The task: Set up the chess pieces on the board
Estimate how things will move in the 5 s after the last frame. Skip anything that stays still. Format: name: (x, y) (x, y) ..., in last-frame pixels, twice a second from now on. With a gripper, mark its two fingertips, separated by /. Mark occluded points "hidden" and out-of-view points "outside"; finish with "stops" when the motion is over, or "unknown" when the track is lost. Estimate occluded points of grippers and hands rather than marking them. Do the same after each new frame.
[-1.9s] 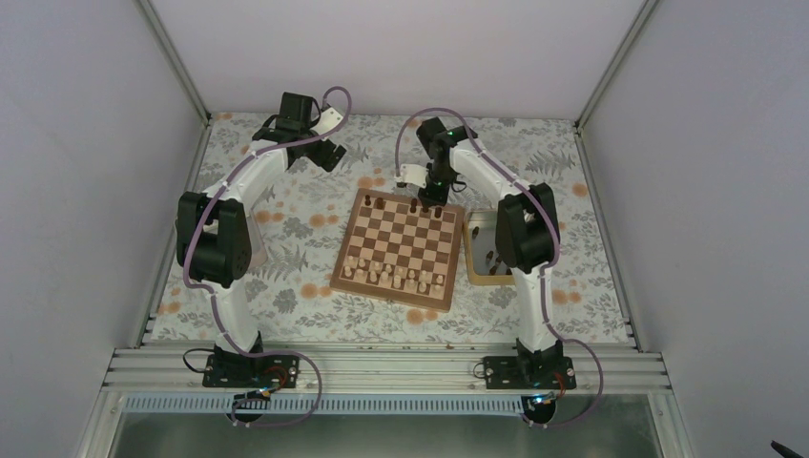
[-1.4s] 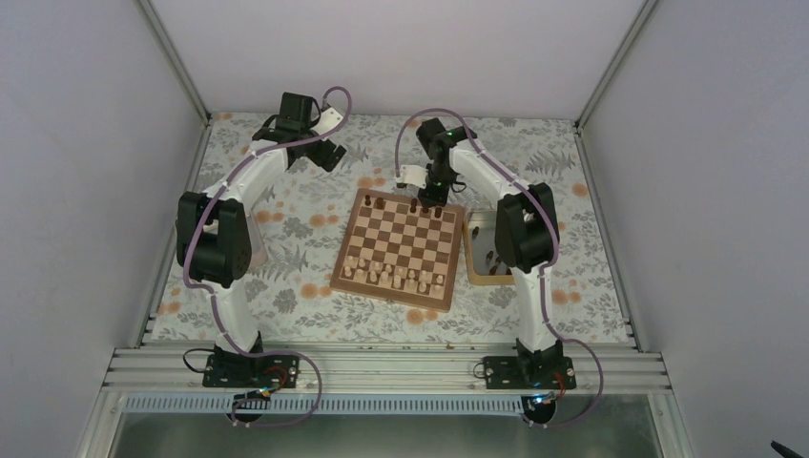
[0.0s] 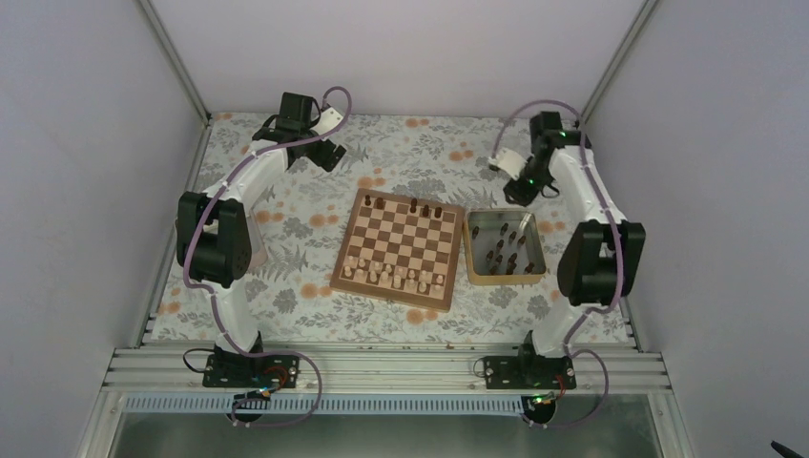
tall dark chess piece: (511, 268) (511, 268) (511, 268) (511, 268) (511, 268) (492, 243) (448, 185) (414, 180) (408, 194) (403, 205) (403, 205)
robot's right gripper: (507, 201)/(515, 191) (514, 249)/(522, 240) (514, 268)/(520, 261) (512, 270)/(518, 264) (511, 268)/(515, 264) (512, 250)/(514, 248) (460, 173)/(461, 170) (406, 182)/(406, 179) (405, 201)/(405, 198) stops

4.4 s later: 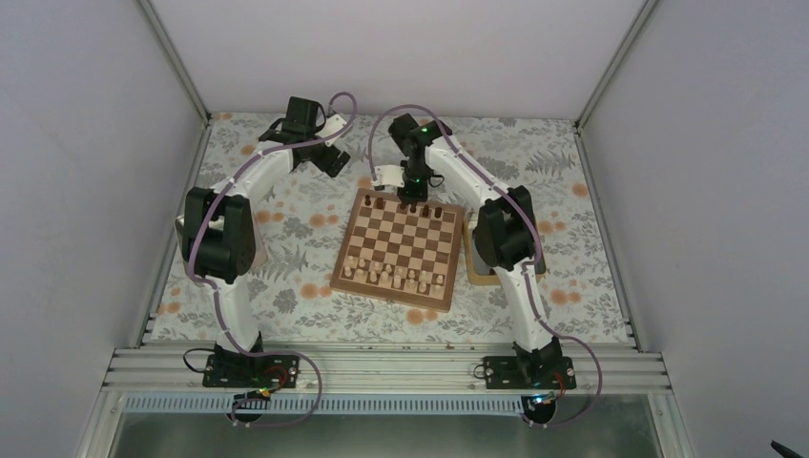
robot's right gripper: (406, 203)/(406, 200) (405, 205)/(405, 202) (405, 205)/(405, 202) (405, 207)/(405, 200) (404, 204)/(404, 200) (404, 203)/(404, 200) (403, 199)/(403, 198) (401, 199)/(401, 198) (400, 200)/(400, 197) (400, 203)/(400, 197) (402, 184)/(403, 174)

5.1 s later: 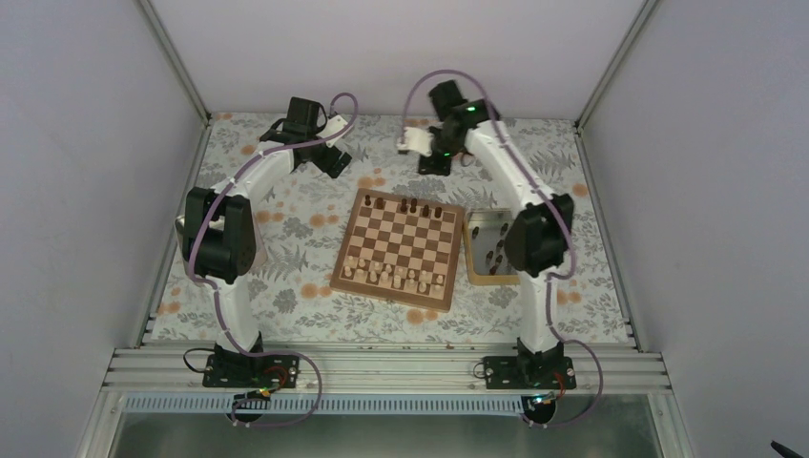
dark chess piece: hidden (512, 258) (512, 258) (512, 258) (513, 252) (503, 213) (428, 176) (401, 192) (392, 200) stops
robot's right gripper: (422, 173)/(424, 162) (509, 233)/(515, 225) (512, 259)/(518, 251) (511, 256)/(517, 249) (516, 255)/(518, 253) (511, 205)/(513, 202) (422, 171)/(422, 168) (392, 193)/(392, 191) (395, 197)/(395, 194) stops

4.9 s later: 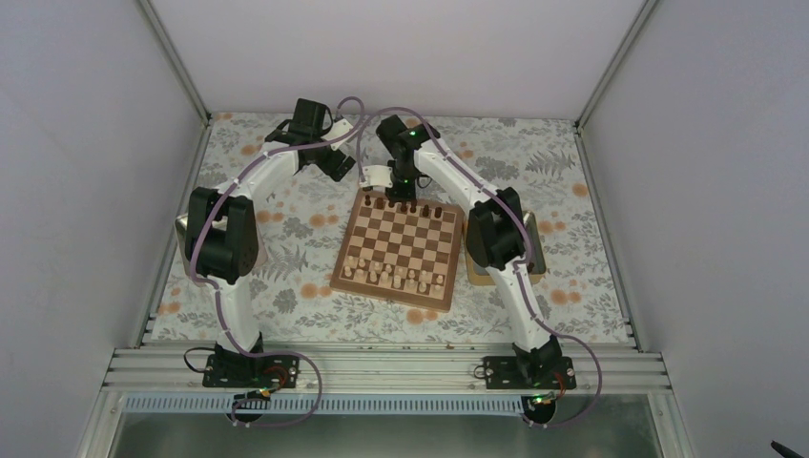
robot's right gripper: (393, 201)/(393, 199) (393, 201)/(393, 199) (392, 203)/(392, 199) (392, 203)/(392, 197) (395, 192)/(395, 180) (506, 195)/(512, 186) (516, 253)/(521, 246) (520, 264)/(526, 256) (528, 264)/(535, 254) (537, 264)/(540, 252) (533, 273)/(535, 262)

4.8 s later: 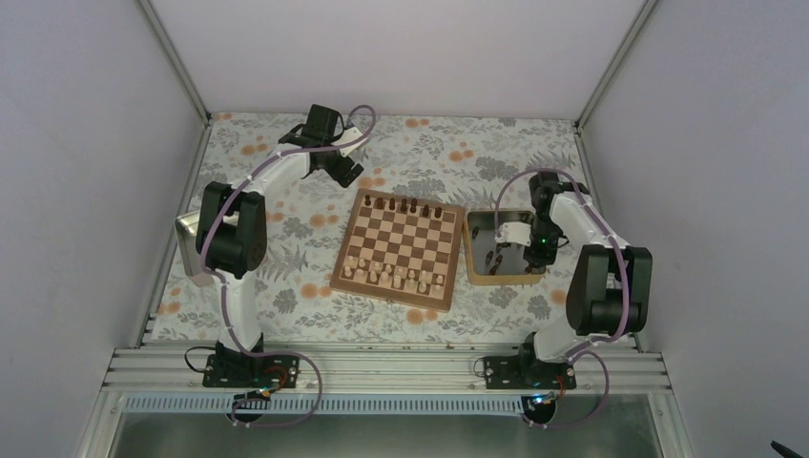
dark pawn: hidden hidden hidden (513, 235) (513, 235) (513, 235) (513, 235) (513, 235) (513, 235) (514, 232) (495, 206)
robot's right gripper: (536, 266)/(538, 255) (532, 272)/(534, 261) (531, 265)/(531, 262) (522, 213)/(522, 212) (505, 209)/(506, 204) (509, 241)/(512, 234) (514, 236)/(519, 228) (515, 235)/(520, 227) (514, 237)/(519, 229) (514, 235)/(516, 233) (511, 208)/(512, 205)

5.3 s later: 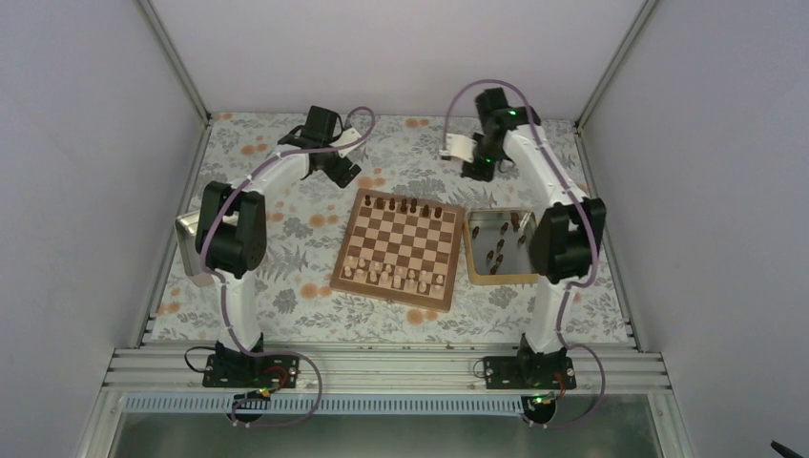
dark pawn: (464, 175) (412, 180) (385, 199) (367, 211) stops
robot's left gripper: (332, 149)/(355, 174) (290, 134)/(317, 157) (289, 137)/(316, 160) (291, 137)/(318, 160) (293, 138)/(319, 161) stops
robot's right gripper: (466, 175)/(466, 172) (382, 192)/(381, 189) (367, 211)/(367, 208) (369, 210)/(368, 208) (368, 210)/(367, 207) (368, 211)/(368, 208) (368, 211)/(368, 207) (369, 211)/(367, 206) (370, 212)/(368, 204) (369, 200)/(368, 190) (447, 159)/(451, 147)

